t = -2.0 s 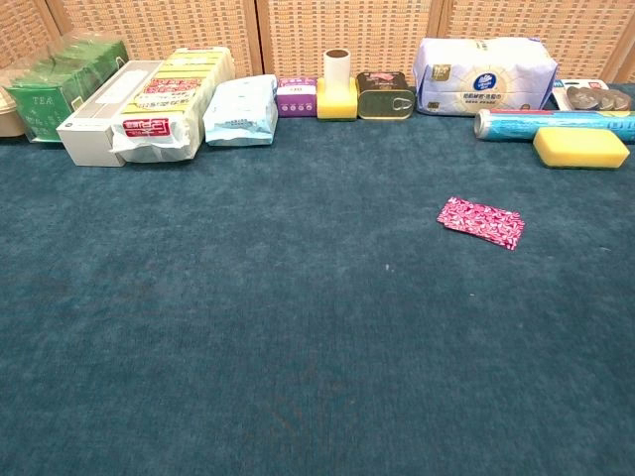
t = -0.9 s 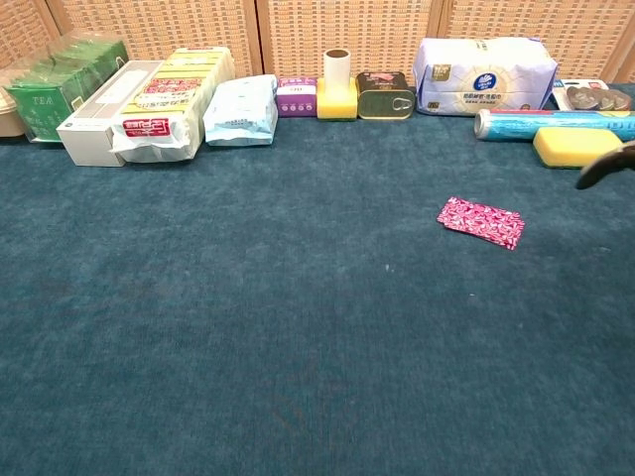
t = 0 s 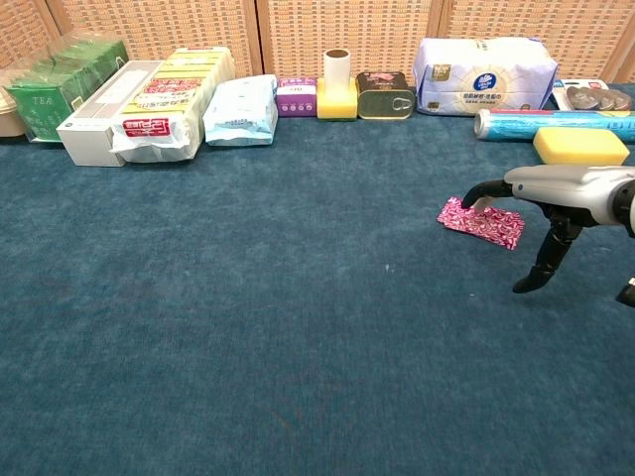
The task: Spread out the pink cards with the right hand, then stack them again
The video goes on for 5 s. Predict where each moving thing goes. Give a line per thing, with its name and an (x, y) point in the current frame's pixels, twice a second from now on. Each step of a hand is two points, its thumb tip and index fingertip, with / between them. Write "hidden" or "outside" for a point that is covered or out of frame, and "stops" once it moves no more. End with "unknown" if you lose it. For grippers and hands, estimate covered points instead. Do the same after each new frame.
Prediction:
pink patterned card: (481, 221) (482, 225) (483, 237) (482, 238) (474, 247) (449, 277) (438, 290) stops
pink patterned card: (479, 221) (479, 221) (479, 221) (479, 221) (479, 221) (478, 223) (478, 223) (472, 224) (439, 226) (399, 231) (387, 239)
five-fingered robot hand: (514, 290)/(463, 206) (507, 304)/(455, 220) (509, 320)/(451, 234) (524, 312)/(468, 227) (524, 327)/(463, 242) (513, 369)/(440, 276) (524, 320)/(457, 232) (539, 295)/(486, 218) (490, 306)/(442, 230) (450, 308)/(404, 232) (446, 288)/(404, 214)

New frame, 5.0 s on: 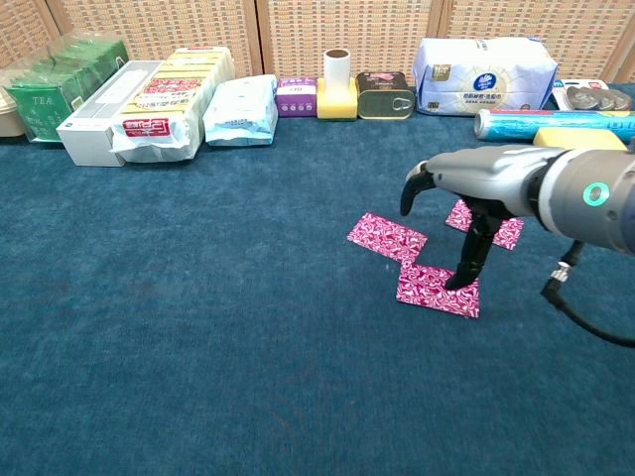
pink patterned card: (438, 290) (438, 290) (438, 290) (438, 290) (437, 288) (439, 275) (456, 237) (482, 206) (490, 210) (493, 212) (494, 214)
five-fingered robot hand: (446, 288)/(404, 214) (469, 320)/(434, 243) (467, 319)/(449, 246) (459, 328)/(443, 260) (453, 322)/(443, 262) (452, 302)/(447, 254) (469, 262)/(467, 220) (492, 228)/(495, 193) (498, 230)/(503, 196) (501, 232)/(507, 198) (502, 234)/(509, 201)

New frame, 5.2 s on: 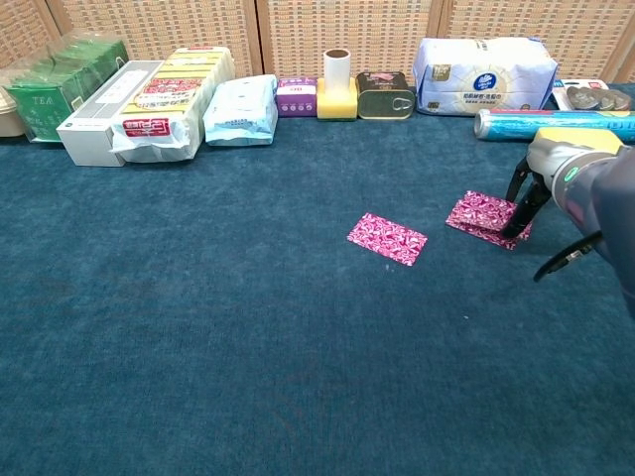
pink patterned card: (387, 239) (387, 239) (387, 239) (387, 239) (387, 239) (387, 239) (387, 239) (388, 239) (390, 236) (407, 223) (447, 204)
five-fingered robot hand: (502, 235)/(509, 201) (487, 233)/(494, 197) (456, 243)/(461, 200) (415, 260)/(421, 213) (398, 264)/(407, 216) (390, 266)/(401, 218) (389, 268)/(399, 222) (389, 267)/(399, 224) (392, 262)/(400, 221) (412, 248)/(417, 209) (455, 229)/(458, 191)

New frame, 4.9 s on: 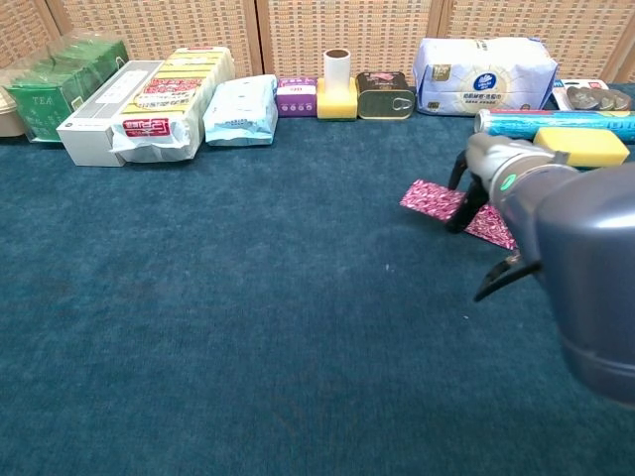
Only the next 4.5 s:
pink patterned card: (440, 203) (476, 209) (483, 217) (485, 219) (483, 221) stops
five-fingered robot hand: (447, 228)/(450, 190) (486, 233)/(487, 195) (493, 239)/(492, 202) (495, 242)/(495, 206) (492, 244)/(495, 208) (488, 242)/(491, 207) (484, 240)/(486, 203) (476, 237)/(477, 198) (497, 236)/(476, 163) outside

